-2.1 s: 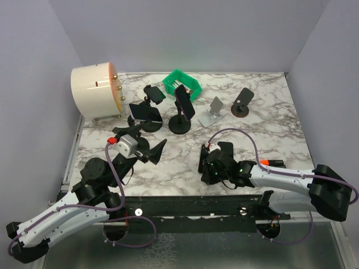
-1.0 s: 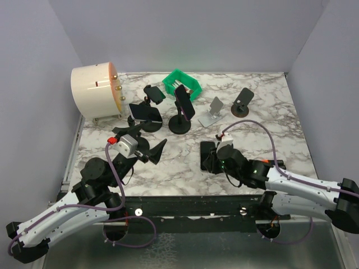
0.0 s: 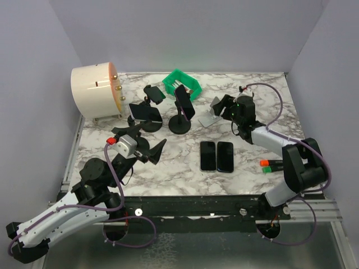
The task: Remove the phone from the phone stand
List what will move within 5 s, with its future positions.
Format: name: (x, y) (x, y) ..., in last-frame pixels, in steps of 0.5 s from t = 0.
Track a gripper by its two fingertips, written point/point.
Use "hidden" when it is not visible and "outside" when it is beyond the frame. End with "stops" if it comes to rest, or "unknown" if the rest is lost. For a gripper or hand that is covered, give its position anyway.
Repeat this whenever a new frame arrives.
silver folding phone stand: (211, 113) (211, 113) (214, 104) (217, 95) (219, 93) (222, 95) stops
robot's left gripper: (145, 123)/(166, 139) (144, 123)/(165, 138) (143, 123)/(164, 138) (143, 123)/(164, 138) (143, 123)/(164, 138) (143, 123)/(164, 138) (142, 123)/(164, 138) (144, 114)/(166, 120) (173, 106)/(195, 105) (164, 94)/(184, 88) (170, 94)/(186, 89)
robot's right gripper: (214, 106)/(225, 109) (217, 104)/(222, 105) (221, 97)/(224, 97) (224, 86)/(227, 86) (226, 85)/(229, 86) (227, 88)/(234, 89) (228, 76)/(239, 78) (236, 94)/(244, 99) (230, 124)/(239, 127) (229, 134)/(237, 137) (230, 136)/(237, 138)

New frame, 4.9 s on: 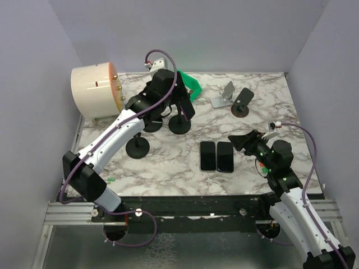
purple-edged phone: (185, 102) (185, 102) (185, 102) (186, 103) (185, 106) (187, 118) (183, 146) (183, 148) (185, 147) stops
black round-base clamp phone stand: (179, 117) (179, 117) (179, 117) (180, 117) (178, 120) (187, 130) (189, 152) (187, 156) stops
robot's left gripper: (168, 95)/(185, 90) (172, 96)/(186, 91) (177, 93)/(182, 92) (181, 93)/(183, 92) (181, 95)/(182, 95) (183, 104)/(183, 105) (181, 137)/(181, 137) (182, 139)/(182, 139) (185, 136)/(186, 137) stops
robot's right gripper: (229, 136)/(237, 138) (230, 136)/(238, 137) (230, 136)/(238, 137) (230, 136)/(238, 137) (231, 134)/(239, 135) (231, 129)/(240, 130) (217, 134)/(223, 130) (215, 139)/(219, 133) (211, 143)/(214, 138) (213, 145)/(216, 139) (213, 146)/(217, 140)

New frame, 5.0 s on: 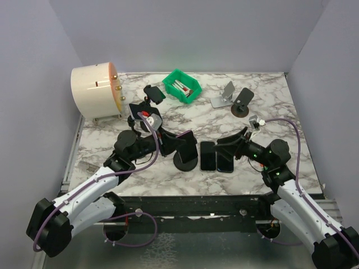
robot's left gripper: (184, 137)/(185, 139) (175, 127)/(185, 143) (154, 110)/(169, 125) (143, 122)/(159, 135) (148, 130)/(163, 140) (149, 132)/(164, 143) stops
robot's right gripper: (213, 146)/(217, 140) (216, 138)/(222, 132) (198, 106)/(208, 100) (196, 131)/(215, 121) (194, 133)/(213, 121) (184, 139)/(202, 128) (181, 146)/(199, 134) (179, 144)/(197, 133) (176, 142)/(194, 132) stops

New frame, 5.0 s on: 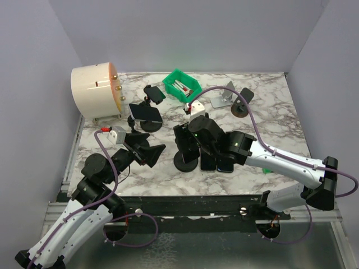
robot's left gripper: (150, 133)/(165, 144) (154, 135)/(168, 145) (172, 144)/(180, 154) (177, 142)/(184, 150) (181, 142)/(185, 147) (182, 144)/(185, 148) (182, 145)/(184, 148) stops

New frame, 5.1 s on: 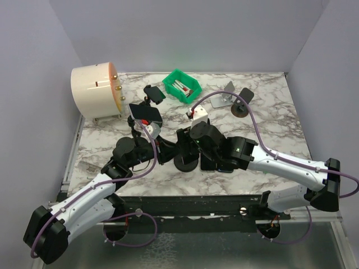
purple-edged phone: (188, 147) (188, 147) (189, 148) (189, 150) (189, 153) (190, 154) (192, 154) (194, 153) (197, 151) (202, 146) (203, 138)
black round-base clamp phone stand: (186, 156) (186, 156) (186, 156) (186, 159) (185, 162) (185, 165) stops
robot's left gripper: (181, 147)/(183, 149) (181, 146)/(182, 148) (182, 147)/(184, 149) (183, 149)/(184, 151) (183, 151)/(184, 153) (184, 152)/(185, 154) (184, 151)/(185, 153) (185, 152)/(185, 154) (182, 152)/(184, 156) (175, 141)/(181, 157) (173, 125)/(183, 139)
robot's right gripper: (179, 142)/(196, 135) (179, 141)/(196, 135) (181, 141)/(198, 136) (183, 143)/(199, 138) (185, 146)/(200, 141) (187, 149)/(201, 143) (187, 150)/(201, 143) (188, 149)/(201, 142) (191, 147)/(203, 138) (200, 145)/(211, 135) (198, 132)/(214, 126)

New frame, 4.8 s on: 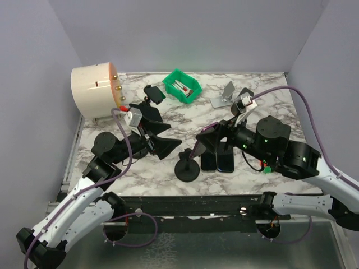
purple-edged phone: (203, 141) (202, 134) (202, 129) (202, 130) (201, 130) (201, 130) (198, 134) (195, 143) (194, 147) (206, 132) (239, 121)
robot's left gripper: (171, 125)/(181, 140) (176, 124)/(187, 139) (194, 126)/(204, 144) (196, 128)/(202, 138) (200, 134)/(201, 135) (200, 135)/(200, 135) (194, 142)/(194, 143) (193, 152)/(193, 153) (192, 153)/(192, 157) (170, 131)/(181, 152) (160, 132)/(174, 148)
robot's right gripper: (198, 135)/(212, 127) (202, 124)/(219, 121) (198, 121)/(215, 118) (197, 121)/(215, 118) (198, 122)/(215, 118) (198, 128)/(217, 121) (213, 154)/(220, 137) (200, 158)/(202, 144) (196, 153)/(196, 152) (209, 130)/(210, 130) (242, 118)/(242, 119)

